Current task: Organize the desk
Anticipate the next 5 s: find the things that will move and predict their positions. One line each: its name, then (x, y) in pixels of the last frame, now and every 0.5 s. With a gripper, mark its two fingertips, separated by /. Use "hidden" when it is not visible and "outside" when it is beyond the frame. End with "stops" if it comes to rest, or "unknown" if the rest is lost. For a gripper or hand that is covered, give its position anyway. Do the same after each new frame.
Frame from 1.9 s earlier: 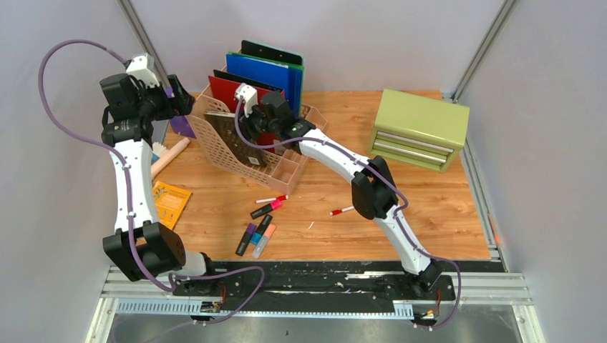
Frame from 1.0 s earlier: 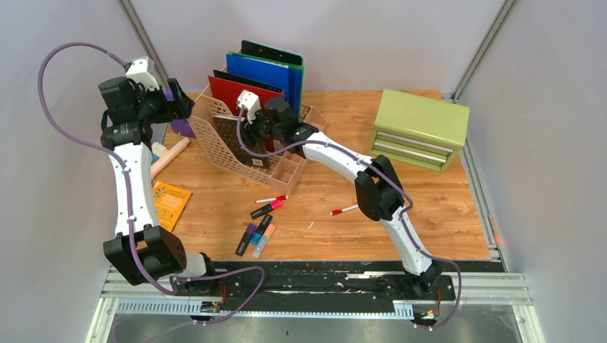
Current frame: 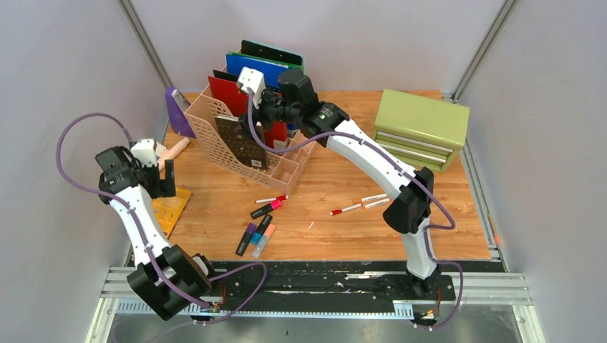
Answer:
yellow book: (167, 207) (167, 207) (167, 207) (173, 209) (186, 214) (196, 213) (207, 203) (214, 199) (220, 198) (222, 196) (224, 190)
robot's left gripper: (144, 191)/(173, 189) (136, 207)/(164, 207) (135, 204)/(159, 207) (150, 208)/(169, 211) (168, 212)/(174, 213) (178, 208)/(178, 208) (191, 195)/(191, 195) (200, 193)/(200, 193) (206, 194)/(206, 194) (208, 191)/(208, 191) (200, 180)/(211, 191)
robot's right gripper: (236, 131)/(246, 105) (239, 169)/(244, 145) (245, 180)/(249, 158) (247, 183)/(252, 162) (248, 187)/(253, 166) (248, 188)/(254, 168) (243, 188)/(249, 169) (242, 190)/(248, 171) (243, 188)/(251, 170) (245, 194)/(249, 185) (247, 189)/(248, 188)

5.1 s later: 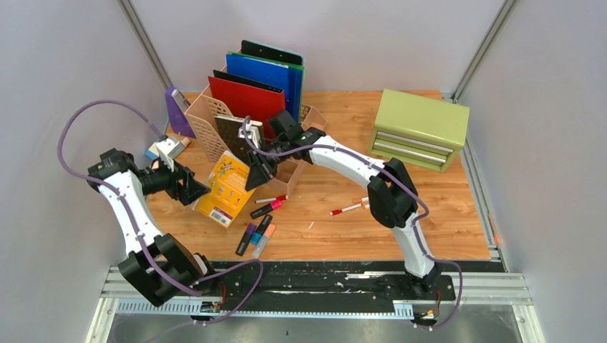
yellow book: (225, 190) (231, 179) (241, 184) (248, 182) (253, 174) (258, 167) (257, 164) (253, 139) (249, 126) stops
robot's left gripper: (196, 174)/(211, 189) (202, 154)/(216, 173) (232, 161)/(238, 181) (250, 174)/(250, 183) (255, 170)/(255, 173) (257, 165)/(257, 167) (258, 164)/(258, 166) (227, 138)/(232, 153) (193, 130)/(209, 145) (182, 126)/(203, 139) (182, 127)/(203, 140)
robot's right gripper: (247, 187)/(248, 185) (256, 181)/(256, 179) (267, 189)/(267, 186) (273, 181)/(273, 179) (275, 175)/(277, 160) (280, 156)/(282, 145) (276, 157)/(276, 155) (271, 132)/(271, 130) (265, 118)/(266, 115) (262, 121)/(263, 119) (264, 124)/(265, 121)

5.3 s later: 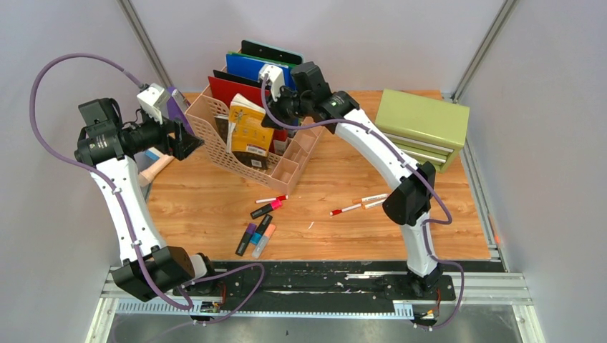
yellow book: (251, 126) (247, 131) (242, 137) (238, 141) (236, 143) (234, 144) (232, 146) (232, 146) (232, 146) (230, 145) (219, 139)
dark brown book: (242, 142) (242, 142) (242, 142) (242, 142) (242, 142) (242, 142) (242, 142) (242, 142) (242, 142) (239, 140) (229, 135)
robot's left gripper: (182, 127)/(203, 140) (182, 127)/(203, 140) (182, 127)/(203, 141) (181, 127)/(203, 141) (180, 129)/(202, 144) (181, 132)/(204, 146) (196, 137)/(218, 151) (192, 141)/(219, 146) (191, 132)/(217, 131) (191, 126)/(216, 125) (178, 110)/(203, 112)
robot's right gripper: (265, 122)/(267, 120) (268, 119)/(270, 116) (254, 126)/(256, 123) (248, 140)/(250, 137) (239, 143)/(244, 133) (236, 138)/(246, 119) (263, 132)/(278, 112) (299, 151)/(314, 134) (298, 151)/(312, 135) (297, 154)/(311, 138) (298, 156)/(312, 140)

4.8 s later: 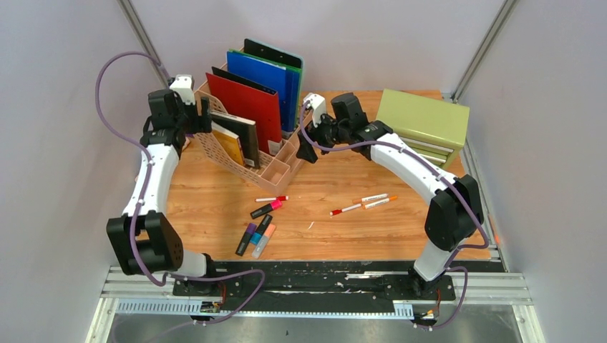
yellow book: (227, 143) (215, 138) (212, 137) (211, 137) (210, 133) (210, 129) (211, 127) (216, 124) (229, 117) (237, 112) (229, 112)
dark brown book: (236, 138) (225, 133) (222, 131) (222, 130) (222, 128) (222, 126) (224, 124) (229, 121) (241, 114) (248, 110) (238, 111)
pink file organizer: (251, 134) (246, 129) (244, 126) (244, 126) (244, 125) (244, 125) (247, 123) (252, 121) (267, 118) (275, 116) (267, 118)
red folder: (246, 111) (239, 107) (237, 106) (236, 106) (236, 106) (237, 105) (240, 104) (245, 103) (260, 100) (269, 99) (260, 102)
blue folder: (262, 91) (259, 91) (258, 91) (258, 91) (258, 91) (259, 91) (262, 92) (268, 92) (284, 94) (292, 96) (284, 101)
green folder: (267, 86) (266, 87) (266, 87) (266, 87) (266, 87) (266, 87) (270, 88) (276, 90) (293, 93) (301, 95) (291, 100)
black clipboard: (272, 78) (273, 79) (274, 80) (274, 81) (274, 81) (275, 81) (279, 82) (287, 85) (307, 91) (318, 95) (309, 102)
robot's left gripper: (184, 118)/(209, 119) (174, 99)/(200, 103) (174, 105)/(202, 112) (229, 132)/(248, 146) (256, 154)/(269, 168) (252, 171)/(263, 183) (254, 183)/(256, 187) (257, 187)/(258, 189) (254, 180)/(254, 182) (244, 174)/(244, 175) (230, 176)/(230, 177)
robot's right gripper: (297, 155)/(311, 139) (299, 155)/(313, 139) (299, 155)/(314, 139) (302, 155)/(317, 139) (326, 141)/(343, 127) stops

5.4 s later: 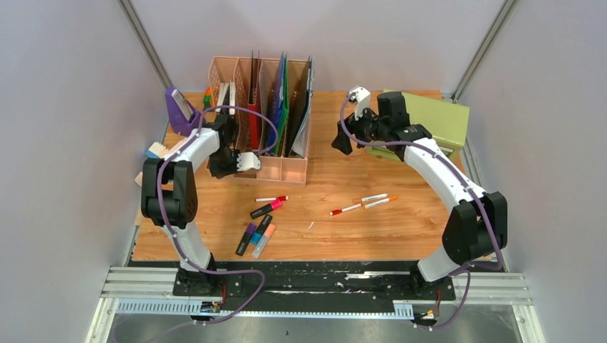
yellow book: (222, 112) (210, 111) (201, 110) stops
dark brown book: (230, 112) (220, 111) (211, 111) stops
pink file organizer: (260, 120) (248, 119) (239, 118) stops
red folder: (253, 104) (241, 102) (231, 100) stops
blue folder: (278, 104) (267, 102) (258, 100) stops
green folder: (284, 104) (273, 102) (265, 100) stops
black clipboard: (302, 107) (290, 103) (280, 100) stops
green drawer box: (419, 130) (419, 130) (419, 130) (419, 130) (419, 130) (416, 132) (406, 138) (396, 144) (390, 148) stops
robot's left gripper: (218, 177)/(218, 178) (206, 177)/(206, 178) (196, 169)/(203, 184) (190, 157)/(205, 176) (189, 147)/(208, 165) (223, 148)/(241, 169) (247, 148)/(264, 168) (279, 149)/(295, 166) (329, 167)/(344, 172) (355, 165)/(368, 160) (369, 155)/(378, 150)
robot's right gripper: (333, 144)/(349, 131) (349, 153)/(365, 138) (383, 148)/(406, 136) (437, 118)/(467, 116) (451, 88)/(478, 92) (447, 93)/(470, 99) (442, 102)/(462, 109) (429, 123)/(448, 130) (413, 147)/(432, 150) (415, 140)/(436, 141) (411, 141)/(430, 141)

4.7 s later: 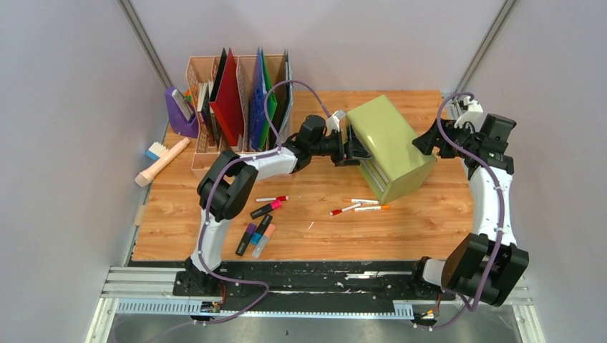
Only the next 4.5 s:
robot's left gripper: (361, 163)/(373, 157) (371, 154)/(378, 149) (373, 153)/(376, 148) (372, 155)/(376, 148) (370, 155)/(377, 149) (363, 156)/(376, 150) (371, 151)/(376, 148) stops
robot's right gripper: (414, 141)/(433, 141) (409, 141)/(428, 141) (404, 142)/(424, 140) (402, 142)/(421, 138) (400, 140)/(420, 135) stops

